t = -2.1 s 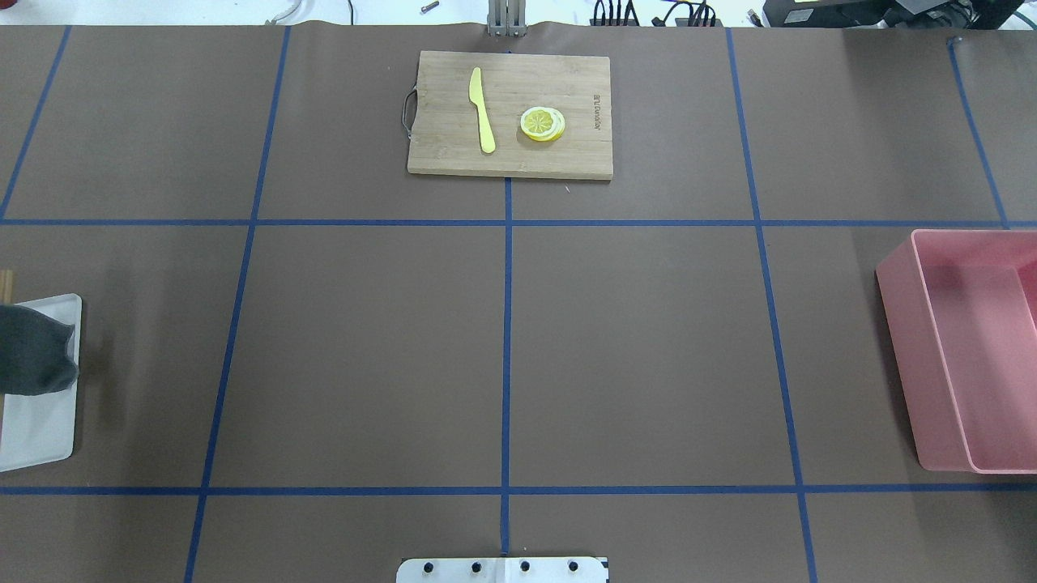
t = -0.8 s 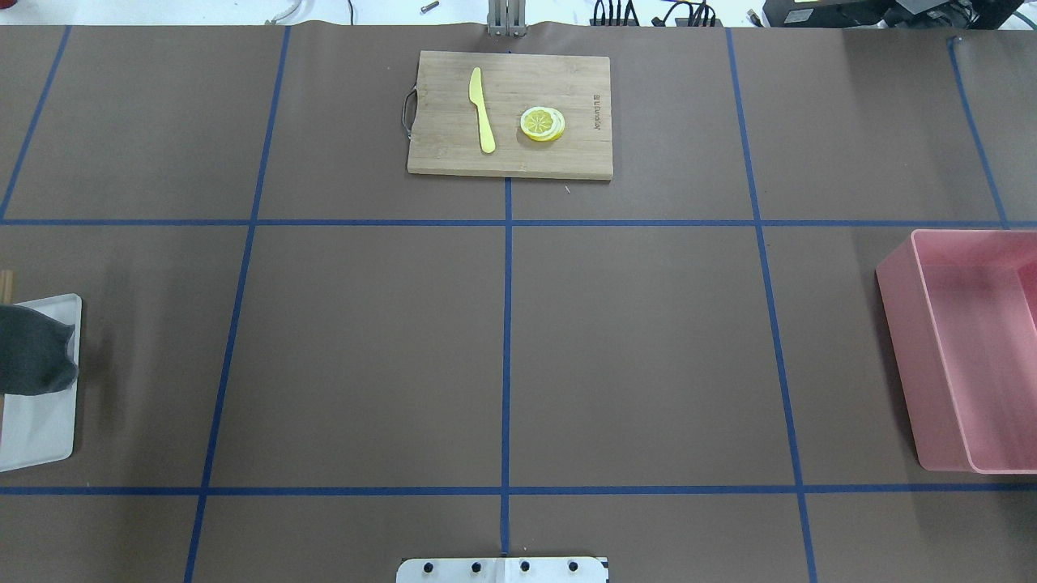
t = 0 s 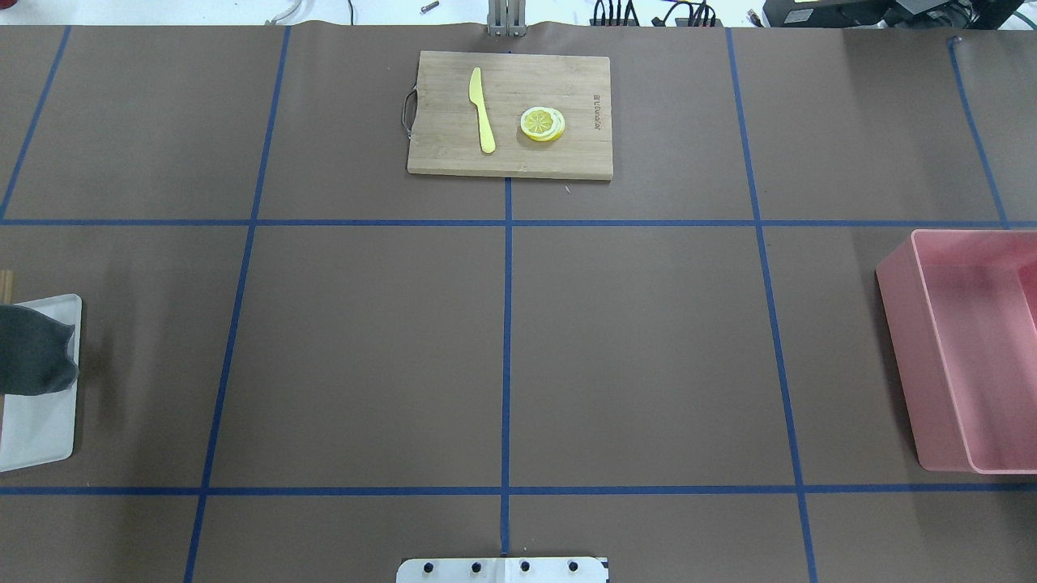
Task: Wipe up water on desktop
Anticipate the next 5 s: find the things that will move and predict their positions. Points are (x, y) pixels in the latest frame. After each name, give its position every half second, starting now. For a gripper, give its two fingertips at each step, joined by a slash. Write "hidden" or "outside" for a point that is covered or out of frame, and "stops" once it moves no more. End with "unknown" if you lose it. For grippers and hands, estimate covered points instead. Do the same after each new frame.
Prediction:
dark grey cloth: (29, 348) (29, 348) (29, 348) (29, 348) (31, 344) (45, 304) (59, 263) (163, 253) (330, 264) (497, 275) (528, 281)
robot's left gripper: outside outside outside outside outside outside outside (186, 194)/(188, 192) (429, 213)/(431, 211) (517, 245)/(518, 243) (537, 250)/(539, 248)
robot's right gripper: outside outside outside outside outside outside (1024, 245)/outside (854, 207)/(903, 208) (610, 246)/(670, 242) (501, 292)/(564, 278) (497, 293)/(550, 276)

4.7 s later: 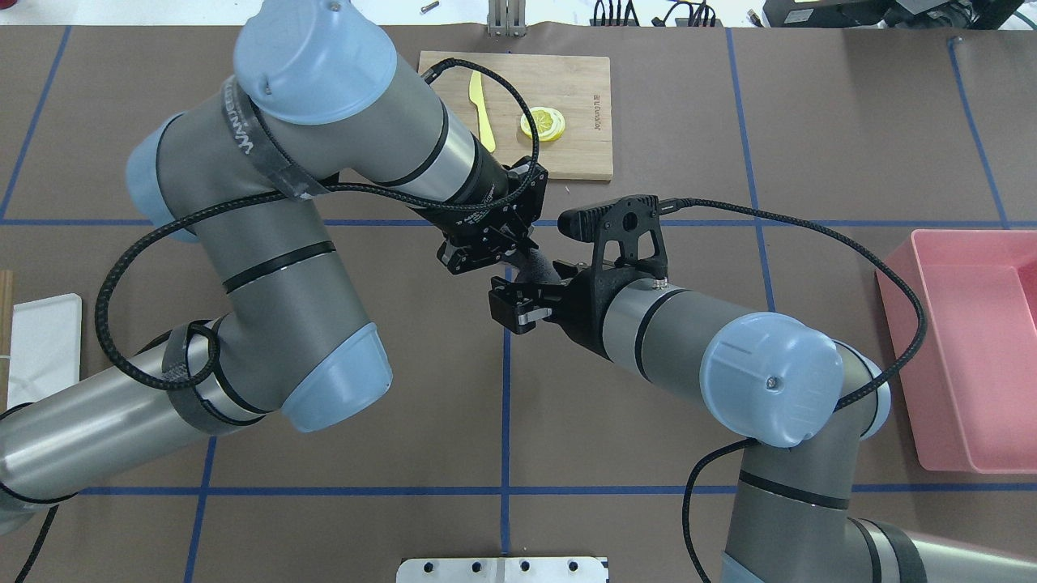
dark grey cloth: (531, 277) (524, 284) (528, 275) (546, 363) (624, 395) (766, 405) (582, 414) (551, 404) (692, 388) (705, 384) (633, 384)
robot's left gripper: (527, 249)/(529, 247) (539, 250)/(541, 248) (520, 235)/(534, 220) (387, 162)/(443, 103) (341, 135)/(399, 82) (298, 108)/(356, 56) (234, 82)/(294, 29) (203, 73)/(263, 21) (178, 67)/(239, 16) (173, 71)/(234, 20) (170, 76)/(231, 26)
robot's right gripper: (495, 290)/(557, 272) (507, 295)/(532, 287) (525, 296)/(530, 294) (533, 366)/(538, 366) (684, 394)/(688, 394) (767, 393)/(771, 393) (549, 391)/(553, 392) (595, 374)/(599, 375) (766, 364)/(770, 364) (649, 365)/(653, 365) (562, 355)/(567, 356)

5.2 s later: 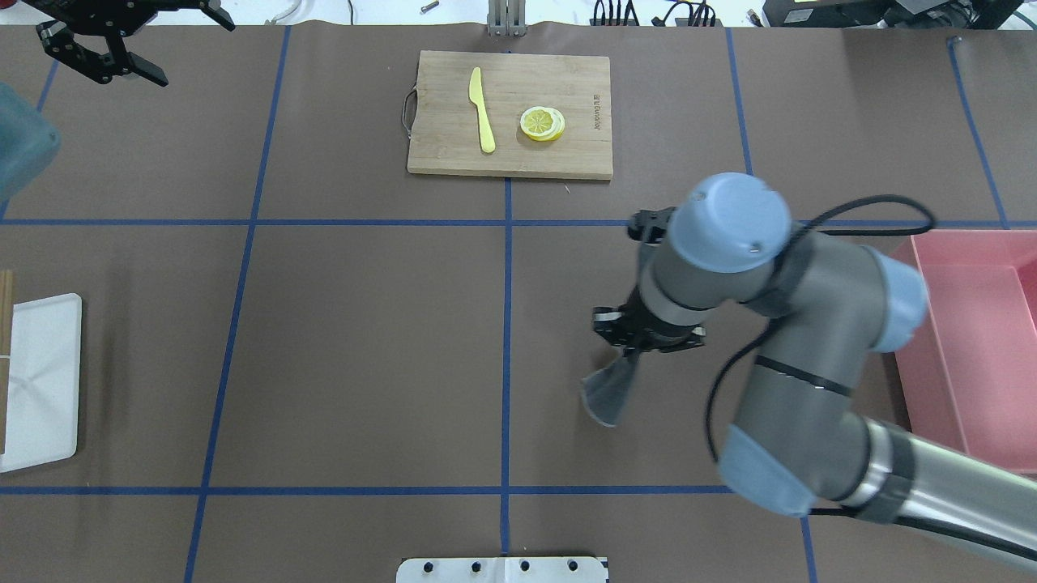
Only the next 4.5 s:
dark grey cloth: (611, 384) (840, 329) (993, 291) hidden (1003, 342) stops
robot's left gripper: (168, 77)/(230, 27) (162, 71)/(224, 21) (145, 64)/(208, 14) outside/(57, 47) outside outside outside outside outside outside
robot's right gripper: (616, 353)/(620, 354) (834, 315)/(839, 315) outside outside outside outside outside outside outside outside

